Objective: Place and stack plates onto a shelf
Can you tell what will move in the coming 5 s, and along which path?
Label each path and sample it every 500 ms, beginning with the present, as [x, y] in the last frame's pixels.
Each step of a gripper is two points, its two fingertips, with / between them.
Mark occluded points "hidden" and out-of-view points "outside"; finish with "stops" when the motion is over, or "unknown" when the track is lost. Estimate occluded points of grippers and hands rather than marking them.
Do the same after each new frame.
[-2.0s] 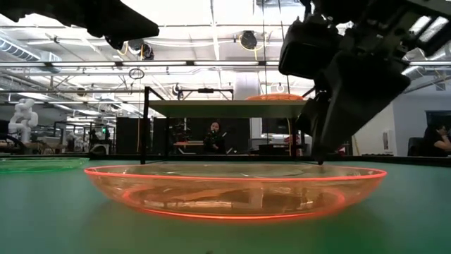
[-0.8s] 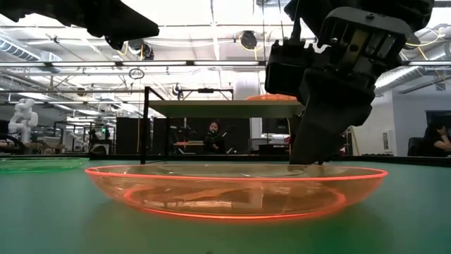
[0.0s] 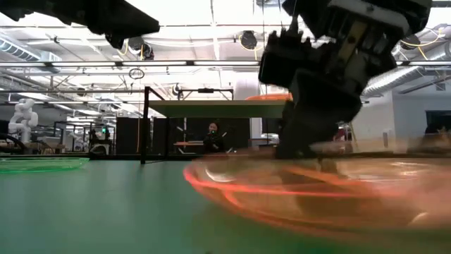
orange translucent plate: [330, 192] [202, 65] [210, 57] [207, 70] [204, 83] [201, 97] stops
robot's left gripper: [159, 26]/[158, 22] outside outside outside outside outside [139, 29]/[137, 26] [91, 77]/[85, 74] outside outside outside
robot's right gripper: [271, 149]/[271, 149] [216, 61]/[216, 61] [229, 53]/[229, 53] [213, 79]/[213, 79] [221, 85]/[221, 85] [219, 82]/[222, 84] [220, 11]/[222, 16] outside outside stops

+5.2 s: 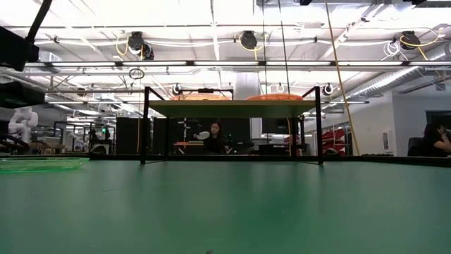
pink translucent plate: hidden hidden hidden [129, 83] [198, 57] [206, 67] [204, 81] [202, 87] [202, 92] stops
robot's left gripper: outside outside outside [159, 51]/[159, 51] [190, 40]/[190, 40] [192, 63]/[192, 63] [192, 70]/[192, 69] [189, 72]/[190, 72] [189, 72]/[191, 71] [186, 68]/[188, 65] [158, 41]/[160, 37]
robot's right gripper: outside outside outside outside outside outside outside outside outside outside [272, 18]/[274, 22]

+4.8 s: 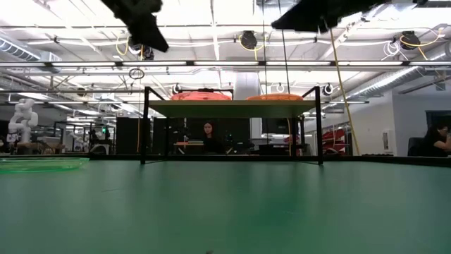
orange translucent plate: hidden hidden hidden hidden hidden [375, 44] [284, 29] [218, 42] [199, 78] [201, 92] [202, 95]
robot's left gripper: [167, 52]/[168, 49] [149, 33]/[148, 26] [140, 53]/[138, 48] [139, 49]/[137, 43] [139, 49]/[137, 43] [139, 50]/[137, 44] [141, 40]/[139, 34] [141, 40]/[140, 33] [141, 40]/[140, 34] [141, 42]/[140, 36] [113, 100]/[111, 99]
robot's right gripper: [272, 21]/[274, 24] [296, 9]/[292, 21] [433, 77]/[423, 93] outside outside [426, 119]/[426, 119] [259, 37]/[259, 37] [233, 56]/[233, 56] [223, 78]/[223, 78] [222, 58]/[227, 64] outside

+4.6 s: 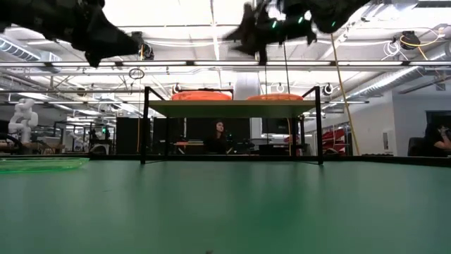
green translucent plate: [37, 165] [42, 161] [46, 157] [52, 159] [56, 165] [61, 161] [73, 151] [119, 116] [176, 80] [197, 81] [202, 86]
robot's left gripper: [140, 49]/[139, 43] [98, 117]/[95, 117] [44, 159]/[36, 161] [26, 157]/[15, 160] [22, 147]/[8, 148] [12, 165]/outside [13, 171]/[12, 172] [98, 103]/[98, 104] [169, 76]/[169, 76] [195, 78]/[195, 78] [190, 86]/[189, 87]
robot's right gripper: [223, 38]/[228, 47] outside outside outside outside outside outside outside outside stops

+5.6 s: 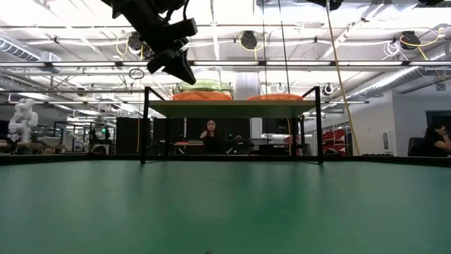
robot's left gripper: [195, 82]/[194, 84] [192, 83]/[191, 86] [184, 85]/[182, 87] [160, 24]/[160, 24] [130, 11]/[128, 8] [124, 25]/[122, 22] [108, 13]/[106, 9] [105, 22]/[102, 18] [111, 42]/[108, 39] [115, 59]/[112, 56] [113, 62]/[109, 59]
robot's right gripper: outside outside outside outside outside [340, 6]/[338, 15] [353, 16]/[350, 20] [359, 21]/[358, 23] [357, 33]/[356, 35] [353, 53]/[352, 54] [351, 63]/[351, 64]

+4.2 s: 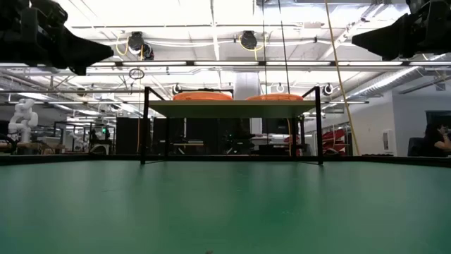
robot's left gripper: [113, 53]/[110, 50] [115, 60]/[112, 57] [113, 64]/[109, 61] [113, 64]/[110, 62] [112, 64]/[111, 63] [112, 64]/[111, 64] [114, 67]/[112, 66] stops
robot's right gripper: [357, 34]/[356, 36] [352, 61]/[351, 62] [351, 69]/[350, 70] [350, 69]/[350, 69] [351, 66]/[351, 66] [354, 60]/[354, 60] stops

